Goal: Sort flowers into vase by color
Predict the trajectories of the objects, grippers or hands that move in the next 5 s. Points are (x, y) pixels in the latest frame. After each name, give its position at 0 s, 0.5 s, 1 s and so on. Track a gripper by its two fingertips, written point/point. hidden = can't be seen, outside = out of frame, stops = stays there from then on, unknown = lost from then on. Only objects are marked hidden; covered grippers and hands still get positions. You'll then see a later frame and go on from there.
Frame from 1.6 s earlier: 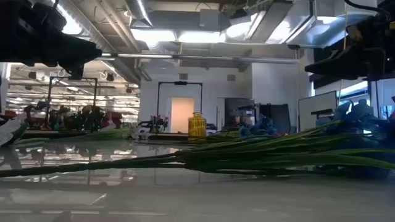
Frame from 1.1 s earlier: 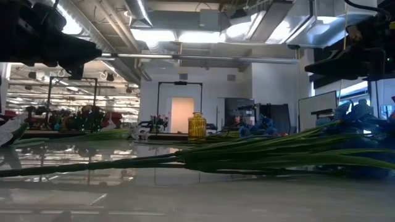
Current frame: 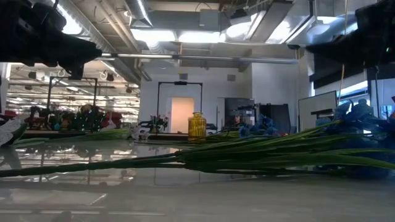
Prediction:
yellow tulip: hidden hidden hidden hidden hidden hidden hidden (243, 82) (205, 57) (203, 61) (201, 64)
robot's right gripper: (306, 50)/(305, 50) (305, 44)/(304, 47) (288, 90)/(289, 90) (285, 116)/(291, 114) (296, 129)/(306, 127) (285, 141)/(292, 141) (275, 131)/(276, 131) (222, 59)/(222, 59) (199, 29)/(199, 29) (204, 32)/(205, 32) (206, 39)/(206, 39)

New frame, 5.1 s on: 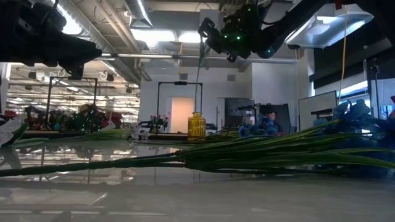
yellow glass vase: (197, 127) (190, 129) (183, 131) (180, 131) (180, 131) (180, 131) (180, 131) (180, 131) (180, 131) (180, 131) (184, 131)
yellow tulip: (201, 65) (207, 67) (213, 69) hidden hidden hidden hidden hidden hidden hidden hidden
robot's left gripper: (101, 53)/(95, 47) (101, 53)/(95, 47) (101, 53)/(95, 47) (101, 53)/(95, 47) (101, 53)/(95, 47) (101, 53)/(95, 48) (101, 49)/(96, 43) (104, 50)/(100, 45) (107, 53)/(104, 49) (111, 67)/(112, 64) (127, 83)/(130, 80)
robot's right gripper: (205, 40)/(205, 40) (203, 47)/(203, 47) (197, 46)/(197, 46) (247, 84)/(247, 84) (277, 124)/(277, 124) (271, 119)/(278, 117) (214, 88)/(213, 79) (204, 107)/(196, 94) (205, 117)/(189, 102) (202, 127)/(181, 113) (189, 132)/(170, 119)

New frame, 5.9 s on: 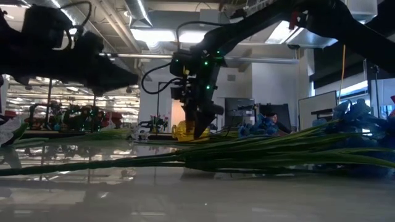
yellow glass vase: (189, 131) (183, 97) (192, 78) (204, 87) (212, 117) (212, 119) (212, 121) (210, 120) stops
robot's left gripper: (137, 84)/(138, 81) (130, 42)/(126, 37) (125, 51)/(120, 46) (153, 53)/(150, 49) (171, 77)/(171, 74) (192, 104)/(195, 102) (199, 121)/(202, 119) (192, 122)/(194, 120) (199, 107)/(199, 104) (189, 109)/(190, 106) (197, 108)/(197, 107)
robot's right gripper: (196, 135)/(189, 130) (183, 95)/(179, 101) (185, 75)/(187, 81) (194, 84)/(203, 88) (201, 113)/(211, 115) (204, 123)/(213, 124) (205, 125)/(214, 125) (203, 125)/(210, 124) (200, 122)/(206, 121) (200, 121)/(205, 120) (199, 118)/(205, 118)

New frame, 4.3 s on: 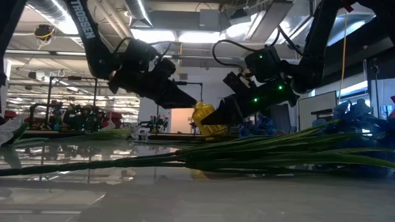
yellow glass vase: (208, 120) (209, 120) (207, 119) (212, 121) (217, 122) (222, 124) stops
robot's left gripper: (195, 105)/(195, 102) (196, 110)/(196, 108) (199, 105)/(200, 103) (198, 107)/(199, 106) (190, 99)/(191, 97) (190, 85)/(189, 83) (182, 88)/(181, 85) (157, 73)/(151, 68) (146, 60)/(136, 53) (154, 61)/(147, 55) (159, 58)/(156, 52)
robot's right gripper: (200, 120)/(205, 120) (199, 120)/(205, 119) (199, 119)/(205, 120) (195, 123)/(204, 123) (198, 127)/(208, 127) (201, 117)/(212, 118) (199, 97)/(210, 99) (254, 109)/(267, 107) (287, 136)/(297, 133) (287, 137)/(288, 137) (231, 46)/(232, 46)

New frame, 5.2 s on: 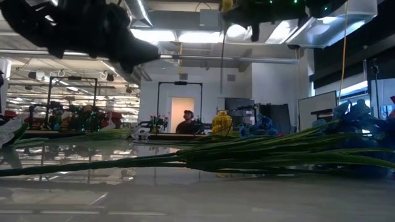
yellow tulip: (223, 41) (212, 47) (223, 55) (223, 68) (224, 80) (228, 89) stops
robot's left gripper: (160, 57)/(158, 52) (163, 55)/(162, 51) (162, 59)/(162, 55) (160, 59)/(160, 55) (144, 51)/(143, 47) (135, 29)/(132, 23) outside outside outside outside outside
robot's right gripper: (223, 16)/(223, 16) (211, 24)/(211, 25) (221, 36)/(221, 37) (219, 48)/(219, 49) (219, 63)/(223, 66) (239, 66)/(248, 68) (260, 50)/(270, 57) outside outside (386, 140)/(387, 140) outside

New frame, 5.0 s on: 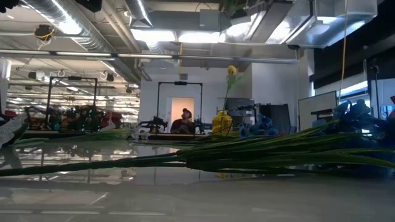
yellow tulip: (228, 91) (224, 90) (220, 90) (216, 89) (219, 89) stops
yellow tulip: hidden hidden hidden (224, 54) (223, 54) (221, 58) (219, 79) (222, 83) stops
robot's left gripper: outside outside (138, 45)/(136, 39) (136, 35)/(134, 30) (138, 27)/(135, 21) (139, 32)/(136, 25) (138, 32)/(136, 26) (138, 33)/(136, 26) (143, 39)/(137, 31) (178, 99)/(178, 97) (187, 141)/(189, 142)
robot's right gripper: outside (218, 29)/(218, 29) (220, 42)/(220, 42) (222, 38)/(222, 38) (217, 25)/(217, 25) (220, 38)/(220, 38) (215, 64)/(216, 65) (221, 66)/(229, 69) (240, 57)/(249, 62) (288, 49)/(292, 58) (287, 51)/(289, 58)

